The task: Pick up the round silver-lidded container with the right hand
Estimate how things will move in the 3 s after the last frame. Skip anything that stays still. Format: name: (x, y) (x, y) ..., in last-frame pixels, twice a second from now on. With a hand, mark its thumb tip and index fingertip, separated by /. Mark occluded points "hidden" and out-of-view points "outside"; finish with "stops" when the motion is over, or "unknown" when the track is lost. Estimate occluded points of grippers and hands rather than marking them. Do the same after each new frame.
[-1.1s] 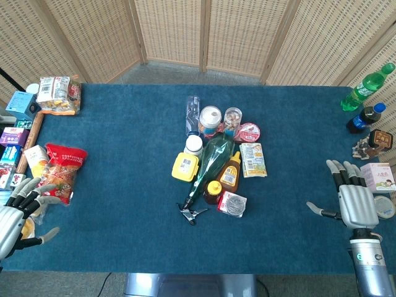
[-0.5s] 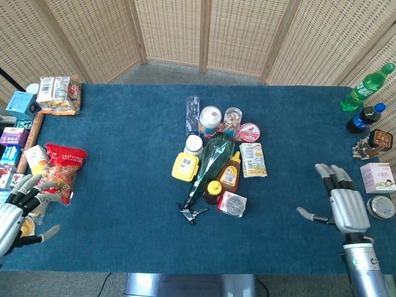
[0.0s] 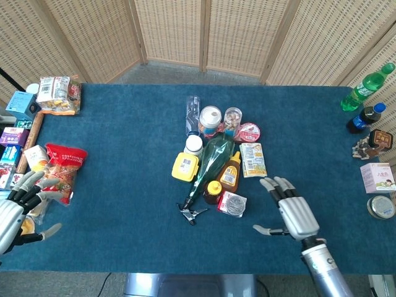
round silver-lidded container: (235, 205) (235, 205) (235, 205) (235, 205) (235, 203) (238, 197) (254, 177)
left hand: (61, 225)/(62, 196) (54, 226)/(55, 197) (50, 227)/(51, 199) (47, 228)/(48, 199) (45, 227)/(46, 199) (45, 227)/(45, 199) (50, 228)/(50, 199)
right hand: (254, 226)/(260, 180) (234, 223)/(240, 179) (228, 221)/(232, 178) (227, 219)/(230, 175) (232, 214)/(233, 171) (235, 209)/(237, 166) (249, 189)/(254, 145)

